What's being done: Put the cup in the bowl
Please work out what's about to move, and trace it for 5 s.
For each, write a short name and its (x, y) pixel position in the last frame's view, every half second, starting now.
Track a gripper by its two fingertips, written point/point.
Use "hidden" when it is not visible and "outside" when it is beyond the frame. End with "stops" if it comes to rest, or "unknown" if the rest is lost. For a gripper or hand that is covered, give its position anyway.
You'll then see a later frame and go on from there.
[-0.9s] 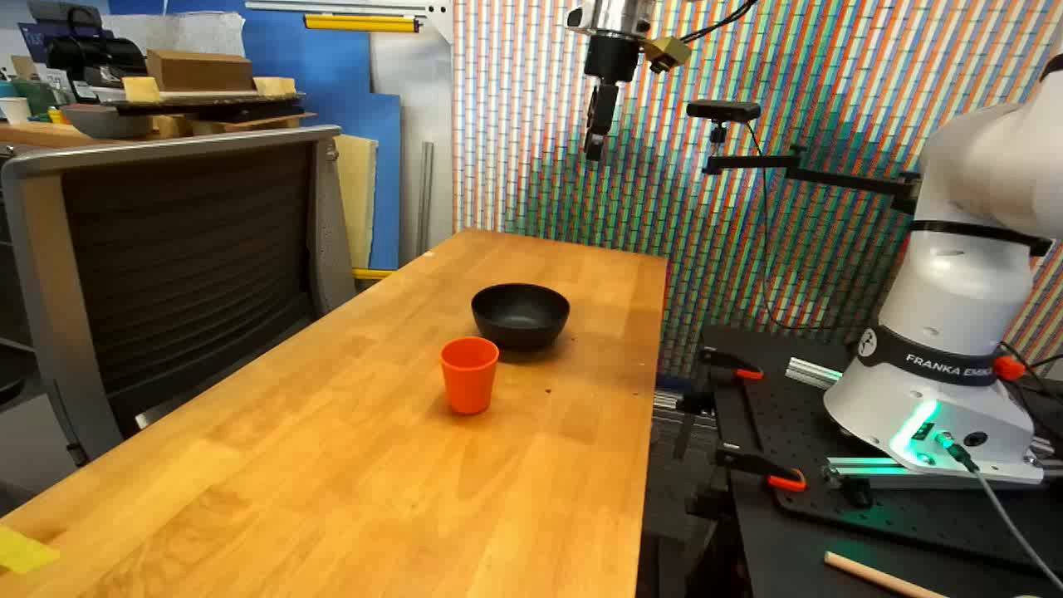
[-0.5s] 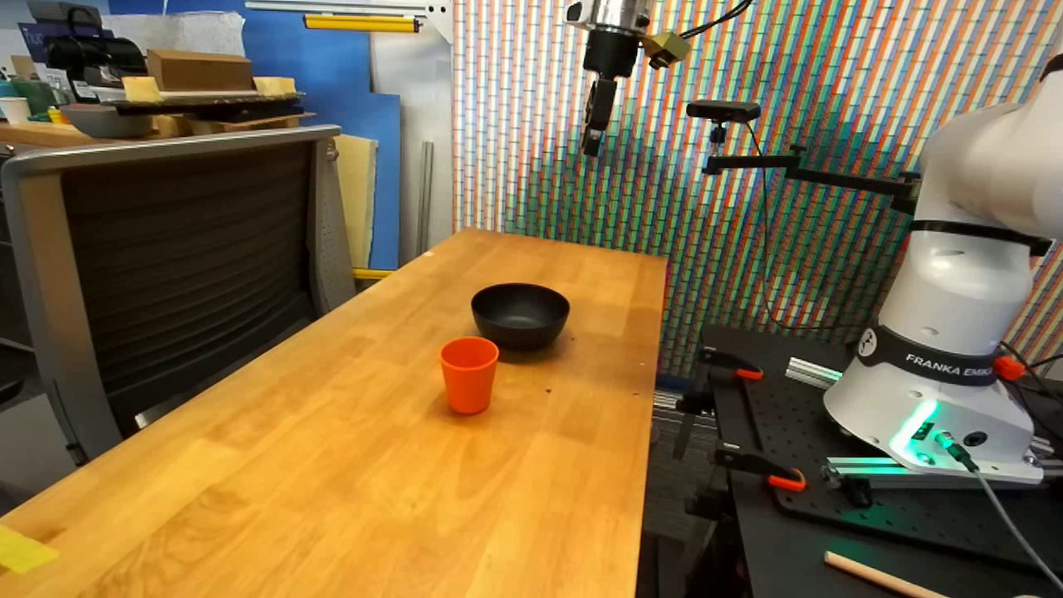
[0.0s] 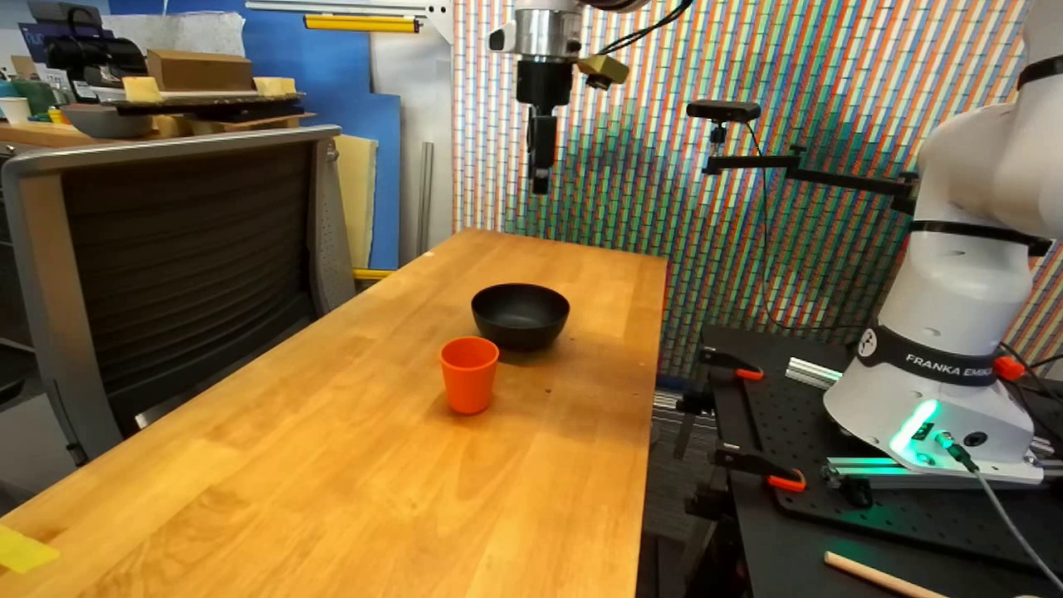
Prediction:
orange cup: (468, 375) (468, 375) (468, 375) (468, 375) (468, 375) (468, 375) (472, 377) (462, 338) (482, 327) (504, 317) (523, 309)
gripper: (535, 178)/(540, 193) (466, 249)/(474, 269) (452, 299)/(458, 317) (443, 297)/(449, 309) (457, 316)/(463, 328) (472, 339)/(478, 349) (483, 353)/(484, 356) (470, 323)/(470, 324) (496, 256)/(495, 257) (539, 272)/(539, 273) (534, 289)/(533, 291)

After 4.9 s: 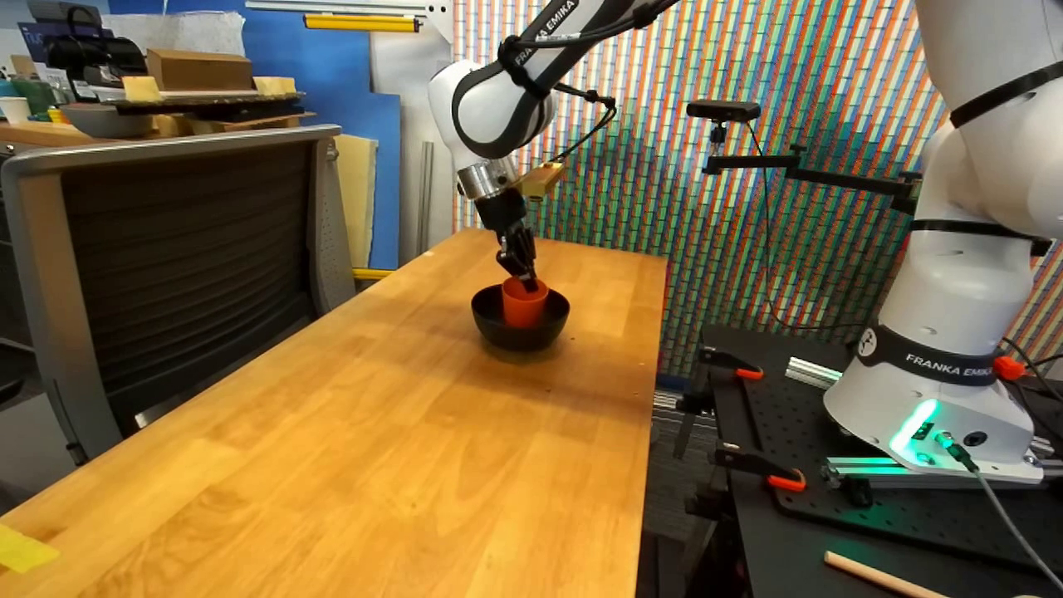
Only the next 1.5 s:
gripper: (535, 287)/(534, 289) (530, 280)/(522, 293) (523, 191)/(512, 212) (542, 141)/(535, 159)

